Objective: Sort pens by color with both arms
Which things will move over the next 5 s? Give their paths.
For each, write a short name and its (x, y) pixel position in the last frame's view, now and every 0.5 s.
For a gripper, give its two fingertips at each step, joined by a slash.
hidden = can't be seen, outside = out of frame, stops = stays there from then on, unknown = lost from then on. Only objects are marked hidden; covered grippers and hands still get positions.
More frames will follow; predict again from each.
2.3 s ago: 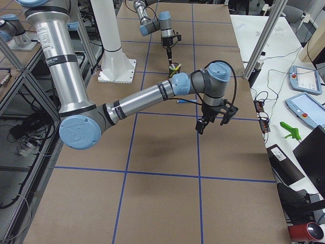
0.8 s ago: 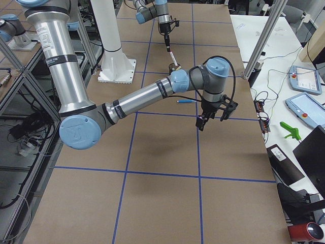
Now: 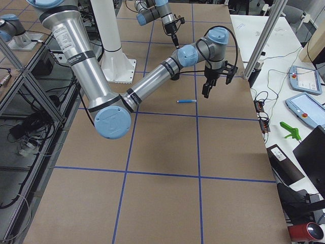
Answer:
red and white marker: hidden hidden (194, 70) (193, 76) (192, 80) (191, 85) (190, 90) stops
robot's left gripper: (179, 51)/(179, 52) (185, 58)/(186, 59) (187, 66)/(188, 67) (186, 72)/(186, 73) (185, 77)/(185, 78) (186, 78)/(186, 80) (187, 77)/(187, 80) (187, 70)/(187, 76) (192, 58)/(191, 63) (195, 46)/(194, 50) (195, 40)/(194, 45)
robot's right gripper: (213, 86)/(206, 98) (210, 78)/(205, 89) (210, 85)/(210, 97) (210, 91)/(211, 103) (210, 94)/(211, 106) (210, 94)/(211, 106) (210, 94)/(211, 106) (211, 93)/(212, 105) (211, 93)/(212, 105) (212, 84)/(211, 95) (203, 67)/(196, 75)

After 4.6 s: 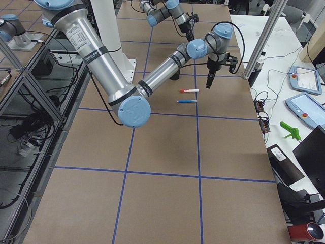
robot's left gripper: (195, 43)/(194, 48) (194, 39)/(194, 44) (192, 36)/(192, 41) (191, 31)/(190, 36) (190, 25)/(189, 30) (191, 20)/(190, 25) (192, 16)/(191, 21) stops
robot's right gripper: (211, 77)/(208, 88) (200, 65)/(192, 72) (194, 65)/(182, 67) (189, 67)/(177, 66) (184, 66)/(174, 67) (180, 67)/(171, 67) (174, 67)/(167, 68) (175, 67)/(169, 68) (180, 69)/(174, 71) (180, 71)/(173, 72) (179, 69)/(172, 70)

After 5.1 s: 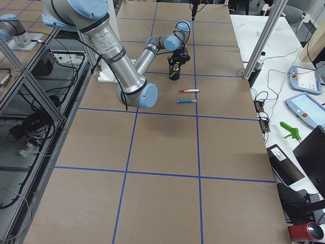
green marker: (174, 72) (174, 72) (174, 72) (174, 72) (172, 71) (170, 71) (168, 71) stops
black mesh pen cup: (175, 72) (175, 72) (175, 72) (175, 72) (173, 71) (171, 70) (169, 70) stops
yellow marker: (175, 72) (175, 72) (175, 72) (175, 72) (173, 71) (171, 70) (169, 70) stops
robot's right gripper: (178, 69)/(172, 70) (176, 70)/(170, 70) (175, 69)/(169, 70) (175, 68)/(170, 69) (173, 70)/(169, 71) (172, 69)/(170, 69) (173, 68)/(170, 69) (174, 66)/(169, 67) (172, 66)/(168, 67) (170, 67)/(167, 67) (169, 66)/(167, 66)

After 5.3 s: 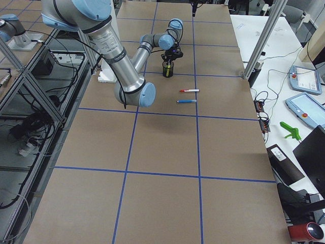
green marker: (168, 69) (168, 65) (175, 63) (187, 62) (198, 62) (204, 65) (203, 68) (201, 70) (199, 73) (197, 77) (195, 80)
robot's left gripper: (194, 11)/(193, 17) (194, 11)/(193, 17) (194, 11)/(193, 16) (194, 9)/(193, 14) (194, 7)/(193, 13) (193, 5)/(192, 10) (193, 4)/(192, 10) (191, 3)/(190, 9) stops
robot's right gripper: (169, 65)/(167, 65) (169, 60)/(167, 61) (173, 60)/(171, 60) (184, 57)/(182, 57) (201, 60)/(198, 61) (205, 62)/(203, 64) (201, 65)/(199, 67) (202, 70)/(199, 71) (198, 72)/(197, 73) (194, 73)/(192, 74) (191, 76)/(189, 77)

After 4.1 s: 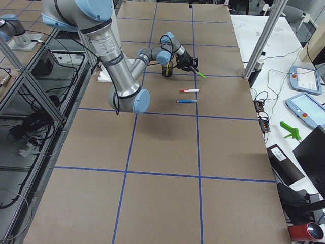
green marker: (199, 74) (197, 77) (195, 81) (193, 84) stops
robot's left gripper: (191, 2)/(190, 8) (190, 3)/(190, 8) (190, 3)/(189, 9) (190, 3)/(189, 9) (190, 2)/(189, 8) (190, 5)/(189, 10) (187, 17)/(188, 21) (183, 28)/(184, 31) (182, 29)/(184, 32) (181, 30)/(183, 33) (177, 39)/(179, 42)
robot's right gripper: (198, 72)/(196, 73) (193, 74)/(192, 75) (191, 76)/(189, 77) (193, 73)/(187, 77) (193, 72)/(186, 76) (194, 74)/(187, 77) (190, 64)/(182, 68) (186, 56)/(178, 59) (184, 54)/(176, 57) (197, 61)/(188, 64) (210, 73)/(199, 77)

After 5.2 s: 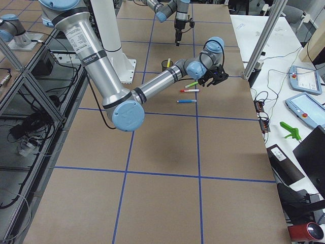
robot's left gripper: (176, 43)/(177, 46) (172, 51)/(172, 55) (168, 56)/(169, 59) (167, 58)/(167, 61) stops
robot's right gripper: (214, 81)/(203, 86) (213, 93)/(206, 102) (198, 85)/(197, 96) (188, 85)/(189, 96) (185, 86)/(185, 97) (186, 86)/(185, 96) (186, 84)/(186, 95) (186, 83)/(185, 94) stops

